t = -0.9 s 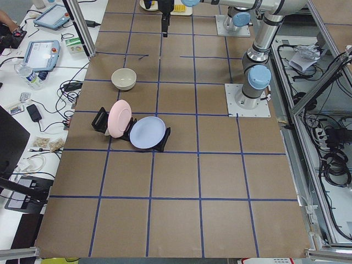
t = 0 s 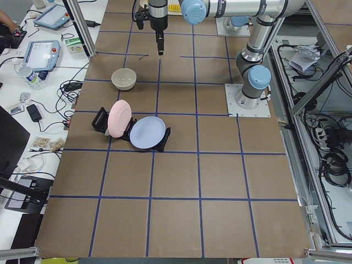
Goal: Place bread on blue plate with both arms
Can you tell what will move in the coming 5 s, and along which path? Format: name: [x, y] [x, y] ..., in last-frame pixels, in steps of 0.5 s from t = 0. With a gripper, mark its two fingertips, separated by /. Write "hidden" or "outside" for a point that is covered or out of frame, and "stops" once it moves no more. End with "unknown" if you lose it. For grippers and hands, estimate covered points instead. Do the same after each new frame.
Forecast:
blue plate: [147, 133] [147, 133] [147, 133] [147, 133] [147, 133] [148, 131] [153, 119] [156, 100] [154, 64] [155, 52] [157, 52]
yellow ridged bread: [177, 8] [177, 8] [177, 8] [177, 8] [177, 8] [176, 8] [175, 4] [174, 1] hidden [162, 1] [160, 2]
right gripper: [161, 55]/[161, 53] [161, 86]/[161, 83] [161, 117]/[161, 113] [161, 147]/[162, 143] [160, 147]/[161, 144] [160, 146]/[161, 143] [162, 134]/[163, 132] [163, 115]/[164, 113] [159, 77]/[159, 75] [159, 65]/[159, 62] [161, 64]/[161, 62]
left gripper: outside outside outside [177, 12]/[177, 8] [177, 12]/[177, 8] [176, 11]/[176, 8] [175, 7]/[175, 4] [173, 4]/[173, 1] outside [161, 3]/[161, 1] [160, 5]/[160, 2]

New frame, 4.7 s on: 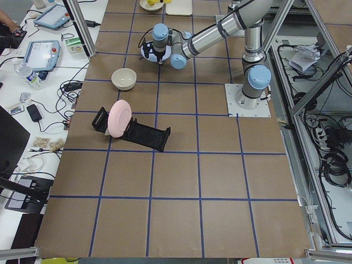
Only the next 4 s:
yellow ridged bread: [162, 1] [158, 4] [156, 9] [159, 32] [162, 50] stops
right gripper: [161, 64]/[161, 62] [161, 64]/[161, 62] [163, 62]/[163, 60] [171, 45]/[171, 42] [177, 31]/[177, 29] [177, 31]/[176, 29] [176, 31]/[176, 29] [171, 33]/[171, 32] [168, 35]/[168, 33]
left gripper: [161, 3]/[161, 1] [159, 7]/[159, 4] [156, 13]/[156, 9] [159, 35]/[159, 32] [160, 51]/[160, 47] [157, 44]/[157, 40] [154, 37]/[154, 33] [152, 17]/[152, 14] [151, 5]/[151, 3]

